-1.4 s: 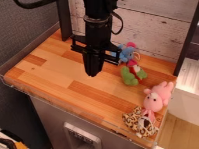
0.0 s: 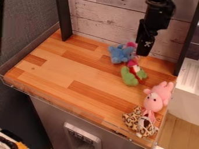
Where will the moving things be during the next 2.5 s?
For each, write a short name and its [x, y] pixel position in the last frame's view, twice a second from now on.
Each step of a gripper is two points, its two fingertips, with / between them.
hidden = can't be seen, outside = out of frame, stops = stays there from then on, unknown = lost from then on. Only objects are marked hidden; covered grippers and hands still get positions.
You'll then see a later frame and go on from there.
robot gripper: [139, 51]/[143, 56] [133, 51]/[140, 60] [127, 52]/[137, 64] [128, 52]/[132, 65] [128, 55]/[130, 62] [128, 58]/[130, 61]

